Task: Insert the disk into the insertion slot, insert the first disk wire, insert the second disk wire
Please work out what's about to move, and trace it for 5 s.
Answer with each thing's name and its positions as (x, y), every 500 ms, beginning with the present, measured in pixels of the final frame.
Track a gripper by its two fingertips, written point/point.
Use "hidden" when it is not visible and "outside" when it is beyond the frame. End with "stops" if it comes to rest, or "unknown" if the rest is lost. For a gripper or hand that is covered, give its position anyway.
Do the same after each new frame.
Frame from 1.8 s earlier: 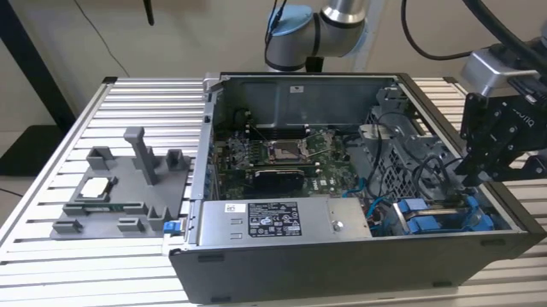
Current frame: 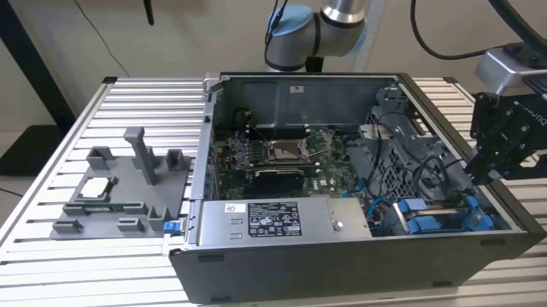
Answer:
gripper: (473, 172)/(480, 182) (473, 171)/(481, 181) (469, 166)/(477, 176) (472, 165)/(479, 175) (476, 163)/(484, 173) (476, 164)/(483, 174) (473, 163)/(480, 172) (470, 154)/(476, 164) (468, 153)/(473, 162) stops

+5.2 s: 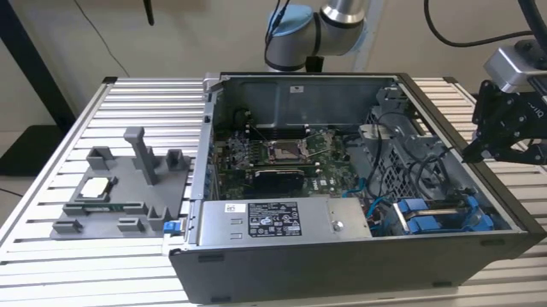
black disk cable: (429, 165) (429, 163) (428, 161) (426, 160) (423, 159) (421, 159) (420, 160) (419, 161) stops
gripper: (470, 154)/(472, 158) (471, 151)/(474, 155) (471, 148)/(473, 152) (464, 148)/(466, 151) (454, 148)/(456, 151) (445, 148)/(447, 152) (436, 149)/(438, 153) (430, 151)/(433, 155) (431, 157)/(433, 161) (437, 162)/(439, 166) (440, 165)/(442, 168)

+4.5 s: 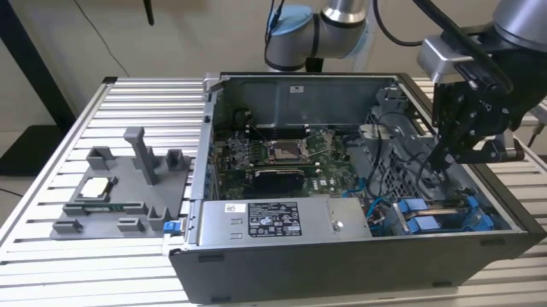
black disk cable: (418, 164) (419, 165) (420, 167) (420, 168) (421, 169) (422, 170) (422, 171) stops
gripper: (437, 162)/(439, 166) (440, 165)/(442, 168) (440, 169)/(443, 173) (441, 172)/(443, 176) (441, 175)/(443, 179) (441, 178)/(444, 182) (442, 183)/(445, 186) (443, 187)/(445, 190) (443, 188)/(446, 192) stops

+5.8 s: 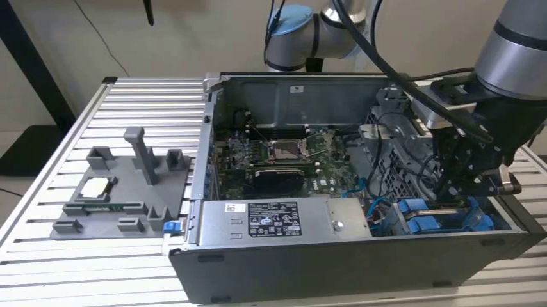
gripper: (443, 193)/(445, 197) (443, 194)/(445, 198) (442, 195)/(445, 198) (440, 196)/(443, 201) (442, 190)/(448, 199) (443, 189)/(449, 198) (444, 188)/(450, 197) (446, 184)/(452, 192) (448, 179)/(455, 187) stops

